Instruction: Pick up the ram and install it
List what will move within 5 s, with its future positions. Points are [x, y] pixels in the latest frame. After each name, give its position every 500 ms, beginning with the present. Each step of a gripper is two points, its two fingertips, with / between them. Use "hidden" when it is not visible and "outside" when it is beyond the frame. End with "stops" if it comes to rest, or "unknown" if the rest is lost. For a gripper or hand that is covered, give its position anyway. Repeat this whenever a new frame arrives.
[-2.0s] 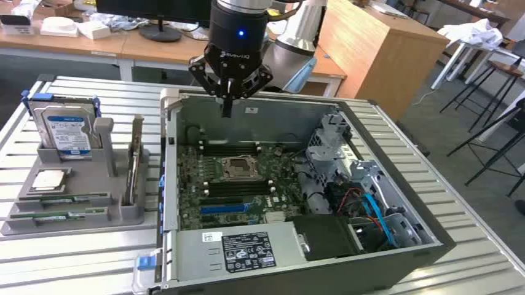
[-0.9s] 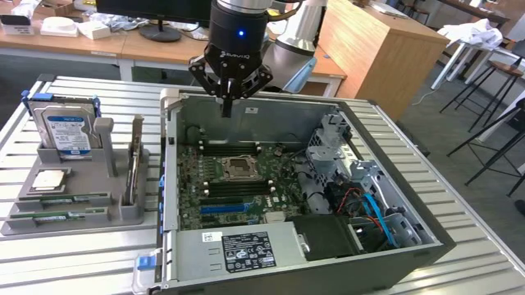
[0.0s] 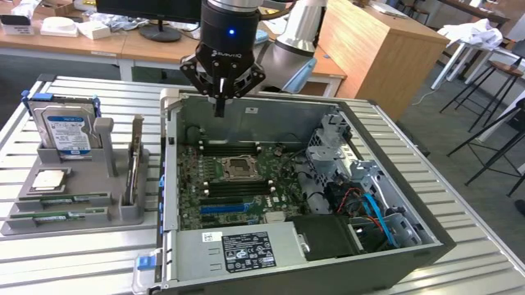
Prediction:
gripper: [219, 114]/[219, 114] [214, 114]/[214, 114] [208, 114]/[207, 114] [200, 114]/[200, 114] [191, 113]/[191, 113] [182, 113]/[182, 113] [171, 113]/[170, 113] [159, 112]/[159, 112] [148, 112]/[148, 112] [136, 112]/[136, 112] [123, 112]/[123, 112]

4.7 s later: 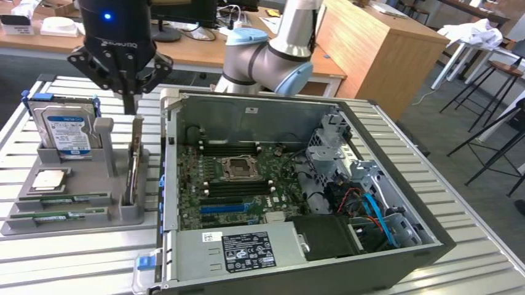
gripper: [131, 112]/[131, 112] [118, 111]/[118, 111] [107, 111]/[107, 111] [96, 111]/[96, 111] [86, 111]/[86, 111] [74, 110]/[74, 110] [63, 110]/[63, 110] [58, 110]/[58, 110] stops

